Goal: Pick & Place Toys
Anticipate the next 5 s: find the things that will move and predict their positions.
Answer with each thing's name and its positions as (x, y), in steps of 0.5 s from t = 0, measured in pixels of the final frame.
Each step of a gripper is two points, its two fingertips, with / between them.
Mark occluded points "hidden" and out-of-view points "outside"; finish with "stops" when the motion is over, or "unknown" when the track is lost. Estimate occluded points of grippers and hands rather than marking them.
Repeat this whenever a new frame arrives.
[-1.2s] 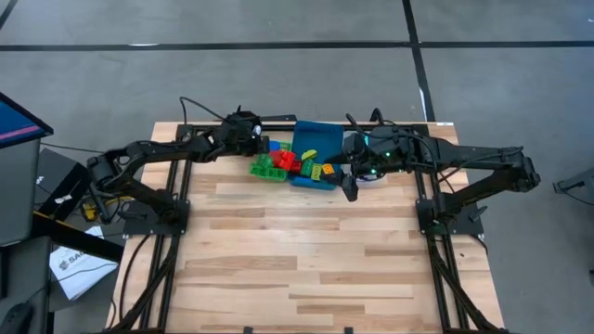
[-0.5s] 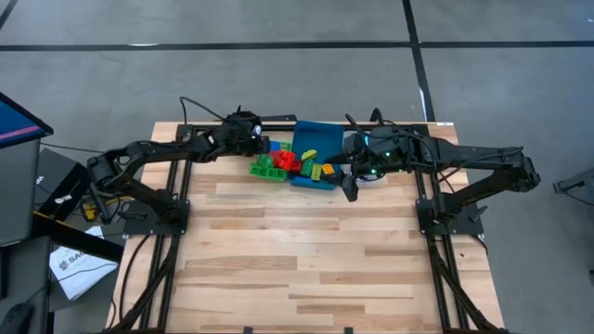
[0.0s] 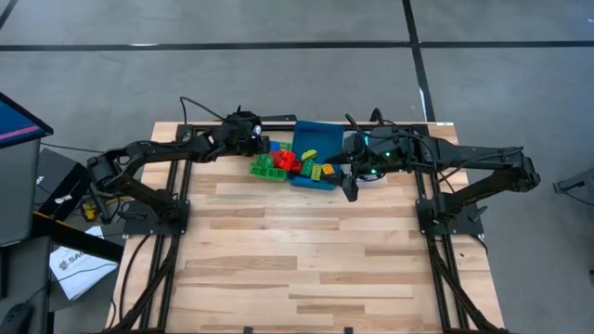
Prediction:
robot's left gripper: (269, 146)/(270, 146) (271, 149)/(272, 149) (269, 149)/(275, 149) (268, 151)/(278, 151) (272, 149)/(276, 150) (238, 178)/(238, 178) (224, 191)/(224, 191) (233, 212)/(233, 212) stops
robot's right gripper: (320, 177)/(323, 162) (320, 177)/(323, 162) (320, 177)/(323, 162) (320, 177)/(323, 162) (322, 180)/(324, 165) (360, 186)/(363, 175) (381, 203)/(383, 192) (376, 220)/(373, 210) (373, 223)/(371, 214) stops

